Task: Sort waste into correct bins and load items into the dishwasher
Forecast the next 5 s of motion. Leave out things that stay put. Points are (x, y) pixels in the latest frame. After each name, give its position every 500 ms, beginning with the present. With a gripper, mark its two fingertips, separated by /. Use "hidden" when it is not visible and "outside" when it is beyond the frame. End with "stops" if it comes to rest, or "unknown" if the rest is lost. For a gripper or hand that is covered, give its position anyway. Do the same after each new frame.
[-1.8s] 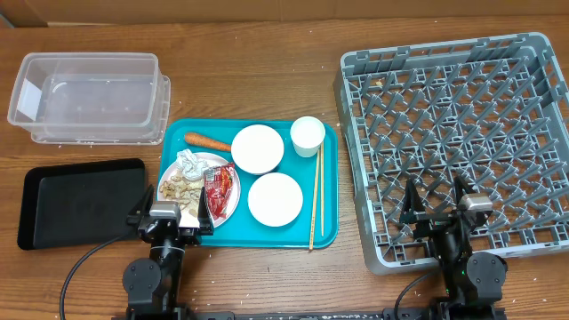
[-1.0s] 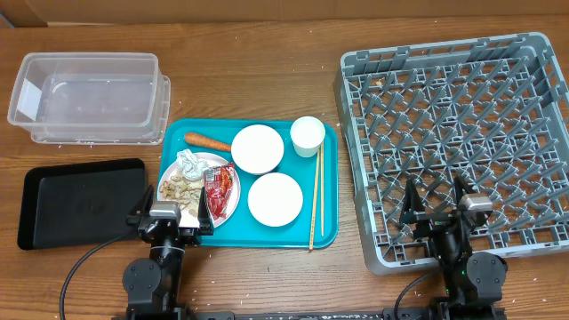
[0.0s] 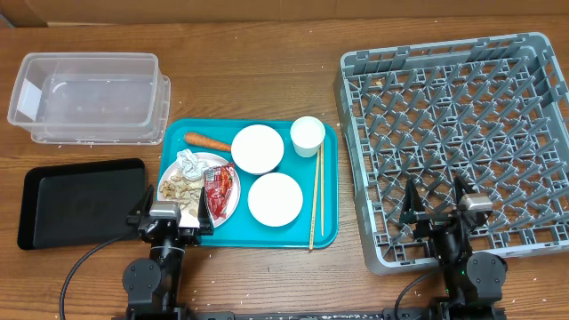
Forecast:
red wrapper: (219, 188) (219, 188) (219, 188) (219, 188) (219, 188) (219, 188) (219, 188) (219, 189) (219, 190) (219, 191) (191, 162)
robot's left gripper: (154, 187)/(202, 189) (154, 187)/(202, 189) (154, 187)/(202, 189) (154, 188)/(202, 189) (147, 198)/(197, 197) (147, 193)/(198, 190) (158, 192)/(205, 186) (177, 180)/(218, 173) (191, 167)/(228, 165) (210, 170)/(233, 171) (215, 178)/(215, 178)
robot's right gripper: (409, 180)/(454, 178) (409, 181)/(454, 178) (409, 180)/(454, 178) (409, 180)/(454, 178) (419, 180)/(466, 179) (418, 177)/(466, 184) (410, 173)/(456, 181) stops

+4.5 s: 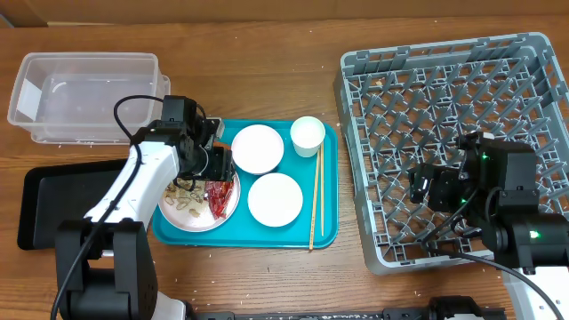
red wrapper: (219, 191) (191, 162) (163, 132) (135, 103) hidden hidden hidden (139, 107) hidden hidden hidden
robot's left gripper: (210, 170)/(233, 171) (215, 178)/(215, 178) (178, 104)/(178, 104) (103, 71)/(107, 70) (102, 95)/(128, 87) (159, 151)/(191, 141) (168, 169)/(193, 160) (181, 169)/(183, 169) (181, 172)/(182, 172) (166, 169)/(190, 160) (185, 178)/(185, 178)

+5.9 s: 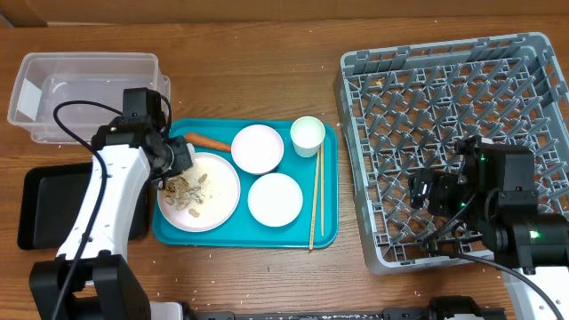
crumpled white napkin: (183, 156) hidden (122, 116) hidden hidden hidden hidden hidden (117, 120) stops
white cup: (308, 136) (308, 136) (308, 136) (308, 136) (308, 136) (308, 136) (308, 136) (308, 136) (308, 136) (302, 129) (295, 121)
robot's left gripper: (174, 166)/(174, 166) (112, 93)/(112, 93) (97, 109)/(121, 95) (146, 152)/(173, 138) (204, 145)/(232, 138) (172, 183)/(203, 175) (170, 173)/(201, 164) (237, 103)/(269, 102) (286, 121)/(310, 125) (291, 136)/(291, 136) (276, 119)/(276, 119)
robot's right gripper: (410, 180)/(456, 188) (410, 180)/(456, 188) (410, 180)/(456, 188) (410, 177)/(456, 185) (404, 175)/(449, 182) (364, 150)/(405, 148) (323, 143)/(359, 140) (408, 136)/(457, 152) (447, 160)/(498, 183) (447, 161)/(498, 184) (454, 146)/(504, 171)

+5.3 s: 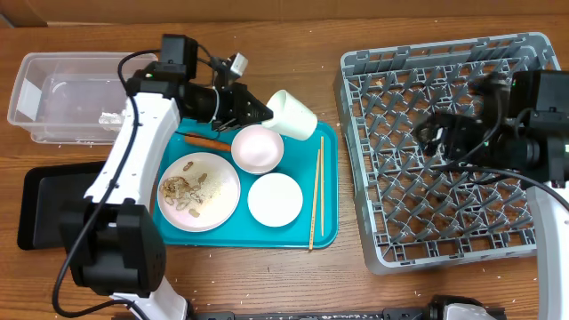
white cup: (291, 116) (315, 119) (338, 123) (348, 123) (354, 121) (367, 125) (430, 143) (493, 162) (518, 176) (517, 187) (517, 197)
robot's left gripper: (273, 113)/(273, 113) (292, 112)/(292, 112) (327, 119)/(327, 119) (335, 119)/(336, 119) (341, 115)/(341, 115) (340, 115)/(342, 113) (322, 123)/(328, 119) (217, 143)/(227, 141) (184, 137)/(196, 135) stops
robot's right gripper: (406, 135)/(448, 140) (375, 142)/(385, 120) (355, 151)/(359, 125) (354, 150)/(358, 127) (354, 146)/(358, 129) (354, 145)/(358, 130) (365, 139)/(379, 132) (466, 151)/(491, 167) (528, 175)/(550, 200) (513, 185)/(534, 209) (507, 170)/(536, 206)

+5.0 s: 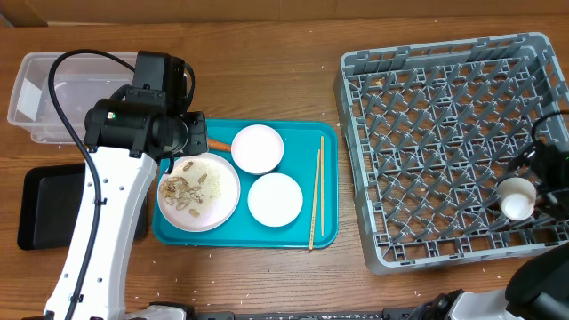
white bowl: (275, 199) (275, 199) (275, 199) (275, 199) (275, 199) (275, 199) (275, 199) (275, 199) (275, 199) (302, 174) (361, 119)
robot's left gripper: (183, 141)/(195, 139) (183, 141)/(195, 140) (183, 141)/(195, 140) (183, 142)/(195, 140) (181, 144)/(197, 142) (176, 147)/(201, 144) (159, 159)/(190, 153) (125, 169)/(162, 155) stops
robot's right gripper: (507, 170)/(536, 206) (528, 173)/(538, 186) (517, 195)/(519, 197) (517, 201)/(518, 202) (529, 177)/(535, 185) (490, 123)/(505, 136) (356, 159)/(375, 155) (296, 192)/(315, 188) (298, 197)/(307, 196) (304, 200)/(304, 200) (329, 163)/(329, 163)

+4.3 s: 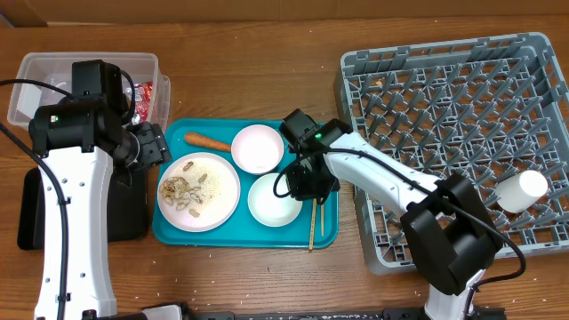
white bowl: (275, 199) (333, 144) (392, 90) hidden (553, 92) (518, 94) hidden (485, 110) (485, 110) (485, 110) hidden
robot's right gripper: (300, 197)/(305, 196) (311, 201)/(311, 201) (405, 92)/(405, 92) (553, 79)/(553, 79) outside (527, 116)/(528, 116) (461, 132)/(486, 137) (393, 104)/(429, 114) (288, 136)/(318, 133) (279, 151)/(292, 150) (305, 153)/(306, 153)

